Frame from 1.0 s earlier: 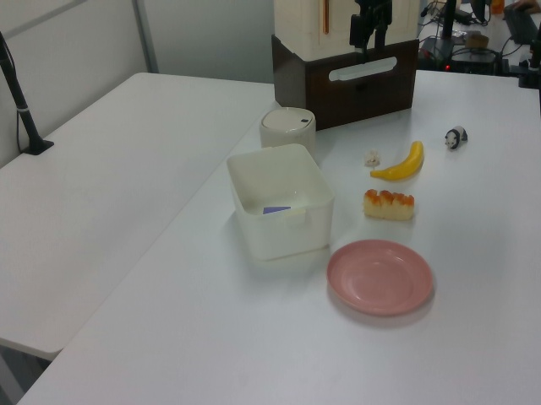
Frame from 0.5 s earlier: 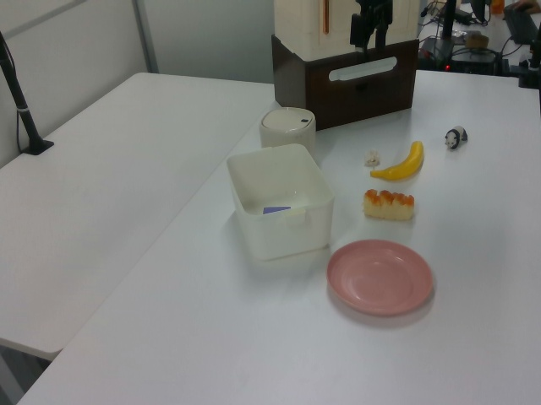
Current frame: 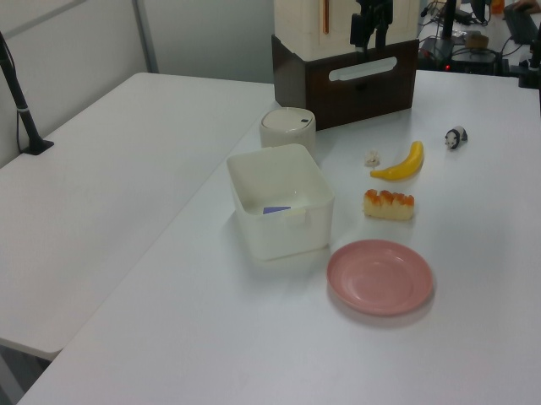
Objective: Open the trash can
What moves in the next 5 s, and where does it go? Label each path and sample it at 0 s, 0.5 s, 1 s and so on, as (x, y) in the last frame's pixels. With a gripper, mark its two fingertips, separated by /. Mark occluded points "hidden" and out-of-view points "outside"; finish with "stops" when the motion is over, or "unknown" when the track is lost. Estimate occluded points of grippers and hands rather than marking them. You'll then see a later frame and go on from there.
gripper: (380, 48)/(362, 62) (380, 48)/(362, 62) (379, 48)/(363, 62) (378, 50)/(362, 63) (377, 50)/(362, 64) (376, 51)/(360, 65) (357, 61)/(350, 68) (316, 90)/(316, 90) (311, 94)/(311, 94) (309, 104)/(309, 104) (309, 110)/(309, 110)

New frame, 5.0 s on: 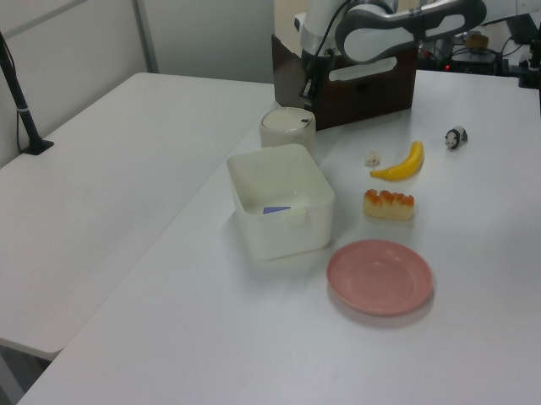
gripper: (309, 109)/(309, 109) (310, 116)/(310, 116) (309, 118)/(309, 118) (305, 117)/(305, 118) (305, 117)/(305, 117) (306, 117)/(306, 117) (303, 101)/(302, 101) (344, 52)/(344, 53) (361, 48)/(361, 48) (372, 47)/(365, 51) (379, 37)/(364, 47)

